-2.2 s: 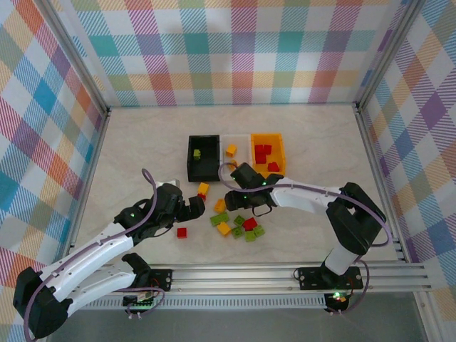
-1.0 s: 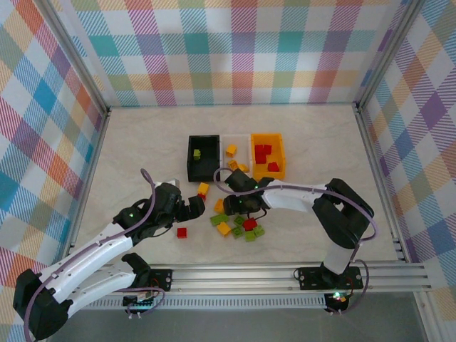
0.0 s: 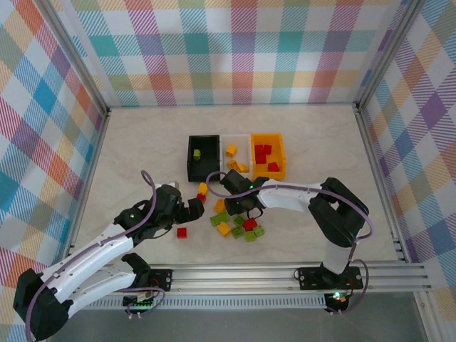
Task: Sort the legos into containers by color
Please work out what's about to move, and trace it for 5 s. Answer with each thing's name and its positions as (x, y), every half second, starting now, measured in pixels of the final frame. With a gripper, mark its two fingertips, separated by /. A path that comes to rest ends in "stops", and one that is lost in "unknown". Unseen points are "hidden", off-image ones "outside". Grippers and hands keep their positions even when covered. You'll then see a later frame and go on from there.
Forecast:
green square brick: hidden hidden (240, 192) (240, 192) (240, 192) hidden hidden hidden hidden (209, 167) (209, 167)
robot's left gripper: (175, 212)/(199, 206) (175, 212)/(198, 206) (174, 213)/(197, 207) (172, 215)/(196, 209) (188, 204)/(210, 200) (233, 188)/(249, 191) (237, 190)/(247, 193) (228, 191)/(235, 192) (201, 160)/(208, 159) (201, 159)/(222, 155) (194, 186)/(218, 182)
robot's right gripper: (231, 207)/(242, 203) (231, 205)/(238, 202) (194, 160)/(201, 158) (192, 155)/(206, 151) (220, 166)/(235, 163) (266, 186)/(282, 186) (271, 187)/(287, 187) (270, 187)/(286, 187) (266, 190)/(281, 189) (259, 202)/(274, 201) (251, 243)/(265, 238)

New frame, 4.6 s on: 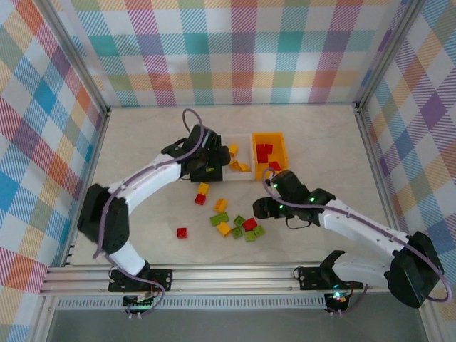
green square brick: (250, 236) hidden hidden hidden hidden hidden (200, 167) stops
green square brick: (259, 231) hidden hidden hidden (252, 224) (252, 224) (252, 224) (252, 224) hidden hidden hidden
robot's left gripper: (202, 160)/(224, 156) (192, 188)/(216, 184) (187, 191)/(211, 186) (184, 193)/(208, 188) (173, 203)/(197, 197) (171, 206)/(195, 200) (174, 208)/(199, 202) (216, 210)/(235, 214) (249, 227)/(262, 232) (244, 218)/(263, 226) (249, 222)/(259, 229)
robot's right gripper: (256, 210)/(271, 207) (250, 247)/(264, 241) (241, 237)/(254, 231) (247, 237)/(254, 234) (227, 200)/(234, 197) (201, 159)/(208, 157) (203, 159)/(217, 155) (237, 179)/(253, 175) (269, 182)/(285, 182) (272, 183)/(288, 183) (275, 183)/(291, 184)

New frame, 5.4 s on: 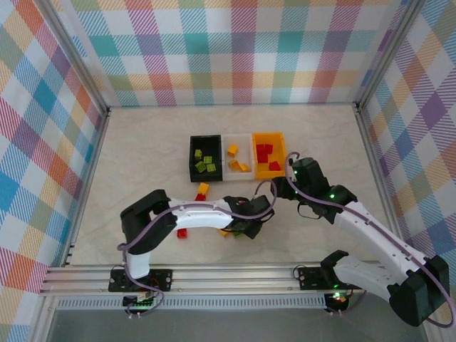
long green brick: hidden hidden (217, 219) (217, 219) (217, 219) (217, 219) (216, 226) (216, 232) stops
yellow brick: hidden hidden (221, 205) (221, 205) (221, 205) (221, 205) (221, 206) (225, 189) (232, 160) hidden (242, 160)
yellow brick: (224, 229) (224, 229) (224, 229) (224, 229) (224, 229) (224, 229) (226, 244) (227, 254) (227, 254) (227, 254) hidden
robot's left gripper: (247, 221)/(254, 226) (210, 165)/(219, 165) (205, 152)/(218, 150) (197, 159)/(221, 154) (178, 193)/(201, 186) (175, 197)/(198, 190) (174, 197)/(197, 190) (174, 198)/(197, 192) (178, 202)/(201, 196) (192, 210)/(215, 210) (222, 246)/(239, 257)
robot's right gripper: (275, 183)/(291, 184) (271, 184)/(286, 184) (270, 189)/(284, 190) (244, 203)/(259, 199) (216, 200)/(231, 196) (215, 205)/(230, 204) (216, 204)/(223, 203) (223, 183)/(230, 183) (231, 143)/(240, 143) (233, 150)/(248, 150) (245, 167)/(260, 167)

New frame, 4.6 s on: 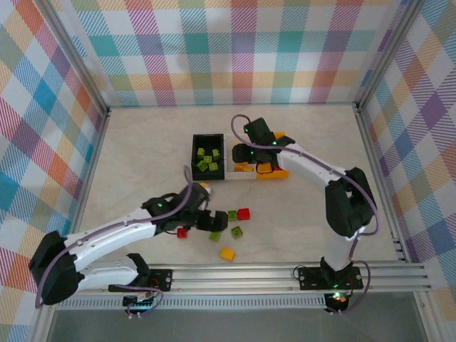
black bin: (208, 157) (208, 157) (208, 157) (208, 157) (208, 157) (208, 157) (208, 157) (206, 164) (201, 177) stops
white bin: (240, 156) (240, 156) (240, 156) (240, 156) (240, 156) (240, 156) (240, 157) (238, 162) (234, 175) stops
yellow bin: (272, 155) (272, 155) (272, 155) (272, 155) (272, 155) (272, 155) (272, 155) (271, 161) (267, 173) stops
green square brick: (200, 152) (200, 152) (200, 152) hidden hidden hidden (200, 153) (198, 159) (193, 172) stops
green square brick: (207, 159) (207, 159) (207, 159) hidden hidden hidden (207, 160) (205, 166) (200, 179) stops
green square brick: (213, 167) (213, 167) (213, 167) hidden (213, 167) hidden hidden (211, 173) (206, 187) stops
green square brick: (202, 166) (202, 166) (202, 166) hidden hidden hidden (202, 167) (202, 169) hidden (195, 185) (195, 185)
green square brick: (216, 153) (216, 153) (216, 153) hidden hidden hidden (216, 154) (214, 159) (209, 172) stops
yellow brick: hidden (242, 160) (242, 160) (242, 160) hidden (242, 158) (241, 158) (240, 163) (236, 176) stops
yellow brick: (227, 254) hidden hidden hidden (237, 167) (236, 168) (236, 169) (234, 174) (229, 188) stops
yellow brick: (203, 189) (203, 189) (203, 189) (203, 189) (203, 189) (203, 189) (203, 189) (202, 193) (199, 209) stops
yellow brick: hidden (237, 148) (237, 148) (237, 148) hidden (239, 148) (239, 148) (238, 153) (233, 165) stops
yellow brick: (239, 167) (239, 167) (239, 167) (239, 167) hidden (240, 165) (240, 165) (238, 170) (234, 182) stops
yellow brick: (247, 169) hidden hidden (247, 169) (247, 169) (247, 169) (247, 169) (246, 175) (243, 189) (243, 189) hidden
red brick: hidden (200, 199) (200, 199) (200, 199) (200, 199) (200, 199) (200, 199) (200, 203) (197, 219) stops
red brick: (276, 166) hidden hidden hidden hidden hidden (276, 167) (276, 172) (273, 185) hidden (273, 185)
red brick: hidden hidden hidden (264, 157) (264, 157) hidden hidden hidden hidden hidden (260, 175)
red brick: hidden hidden (262, 148) (262, 148) (262, 148) (262, 148) hidden hidden hidden hidden (258, 165)
red brick: hidden hidden hidden (271, 148) (271, 148) hidden hidden hidden hidden hidden (267, 165)
robot's left gripper: (201, 218)/(224, 221) (224, 248)/(239, 259) (223, 245)/(233, 252) (212, 191)/(222, 191) (232, 157)/(242, 156) (223, 157)/(244, 155) (189, 181)/(213, 178) (177, 189)/(201, 185) (173, 191)/(197, 187) (172, 194)/(196, 190) (171, 198)/(195, 193)
robot's right gripper: (237, 155)/(252, 154) (246, 166)/(261, 166) (249, 164)/(265, 164) (254, 175)/(268, 176) (255, 184)/(270, 185) (253, 177)/(267, 178) (253, 155)/(262, 155) (251, 163)/(256, 162) (249, 174)/(254, 174) (242, 176)/(258, 175) (239, 211)/(255, 208)

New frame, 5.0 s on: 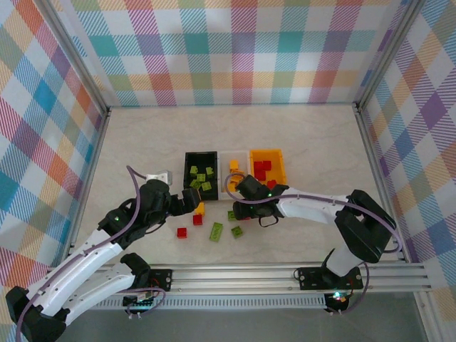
red brick: (197, 219) (197, 219) (197, 219) (197, 219) hidden hidden hidden hidden hidden hidden (271, 162)
red brick: (243, 214) (243, 214) hidden hidden (260, 184) stops
robot's left gripper: (171, 198)/(195, 193) (171, 199)/(195, 194) (171, 200)/(195, 195) (171, 204)/(195, 198) (176, 212)/(198, 209) (185, 223)/(203, 225) (190, 220)/(200, 220) (202, 208)/(210, 209) (250, 171)/(258, 171) (250, 163)/(269, 164) (204, 176)/(229, 173)
robot's right gripper: (239, 211)/(255, 208) (239, 212)/(251, 210) (251, 210)/(260, 209) (264, 166)/(272, 167) (256, 159)/(273, 159) (258, 167)/(275, 167) (259, 169)/(275, 169) (263, 172)/(280, 173) (275, 184)/(292, 186) (276, 185)/(294, 186) (248, 214)/(263, 210)

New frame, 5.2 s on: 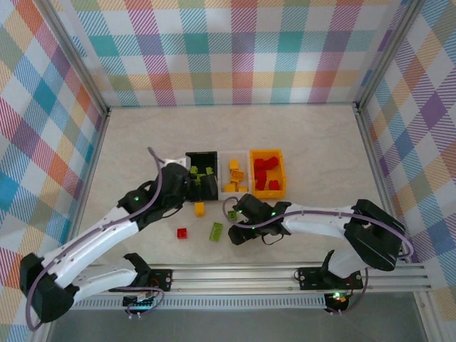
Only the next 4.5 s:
long green brick: (216, 232) (216, 232) (216, 232) (216, 232) (216, 232) (216, 232) hidden hidden hidden (204, 184)
robot's left gripper: (189, 185)/(213, 181) (176, 199)/(200, 193) (169, 204)/(193, 198) (165, 209)/(189, 203) (168, 210)/(193, 204) (201, 227)/(221, 232) (212, 229)/(223, 233) (216, 222)/(223, 223) (196, 175)/(204, 174) (193, 169)/(212, 166)
robot's right gripper: (234, 235)/(250, 227) (232, 234)/(242, 228) (215, 202)/(222, 198) (198, 173)/(207, 169) (199, 171)/(215, 165) (234, 188)/(251, 184) (242, 187)/(258, 184) (244, 186)/(261, 184) (245, 187)/(262, 186) (247, 192)/(264, 190)

